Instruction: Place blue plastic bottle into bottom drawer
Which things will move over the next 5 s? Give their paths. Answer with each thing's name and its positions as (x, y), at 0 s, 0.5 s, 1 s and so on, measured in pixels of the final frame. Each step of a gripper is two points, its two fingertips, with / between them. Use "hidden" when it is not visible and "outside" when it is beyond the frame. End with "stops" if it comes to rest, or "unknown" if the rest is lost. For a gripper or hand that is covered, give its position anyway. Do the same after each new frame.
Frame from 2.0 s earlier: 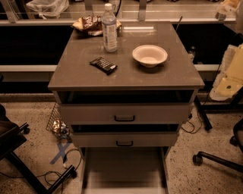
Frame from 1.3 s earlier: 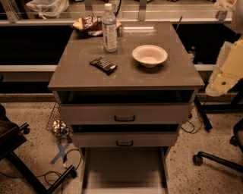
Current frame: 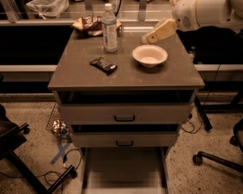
clear plastic water bottle: (110, 30) (110, 30) (110, 30) (110, 30) (110, 30) (110, 30) (110, 30) (109, 30) (109, 30) (108, 30) (106, 24)
robot gripper with yellow fingers: (144, 40)/(172, 1) (135, 41)/(164, 4) (126, 41)/(156, 8) (119, 38)/(149, 10) (110, 33)/(139, 12) (105, 33)/(128, 16) (100, 33)/(117, 21) (97, 30)/(112, 21) (97, 29)/(110, 21) (98, 28)/(108, 22) (96, 23)/(106, 17)

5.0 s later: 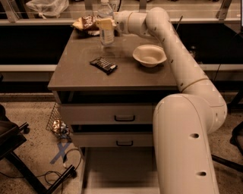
clear plastic water bottle: (106, 24) (110, 11) (121, 1) (132, 9) (137, 35) (155, 60) (173, 86) (168, 102) (163, 118) (158, 132) (155, 144)
robot gripper with yellow fingers: (96, 23)/(106, 17) (99, 7)/(110, 4) (110, 0)/(123, 0) (119, 9)/(136, 5) (121, 36)/(141, 19) (140, 62)/(159, 47) (159, 88)/(178, 74) (155, 104)/(172, 90) (151, 121)/(166, 106) (148, 136)/(162, 121) (147, 148)/(159, 133)

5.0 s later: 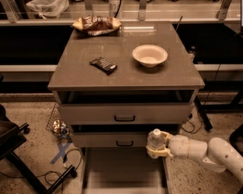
clear plastic water bottle: (155, 144) (153, 146) (146, 150) (137, 157) (130, 162) (124, 166) (119, 172) (116, 174) (114, 174) (113, 174) (112, 174)
robot gripper with yellow fingers: (147, 148)/(159, 133) (145, 150)/(157, 134) (138, 154)/(150, 139) (130, 161)/(140, 147) (124, 166)/(132, 152) (118, 171)/(125, 156) (114, 176)/(120, 162) (110, 178)/(117, 164) (109, 178)/(115, 164) (108, 180)/(114, 163) (110, 186)/(113, 160)

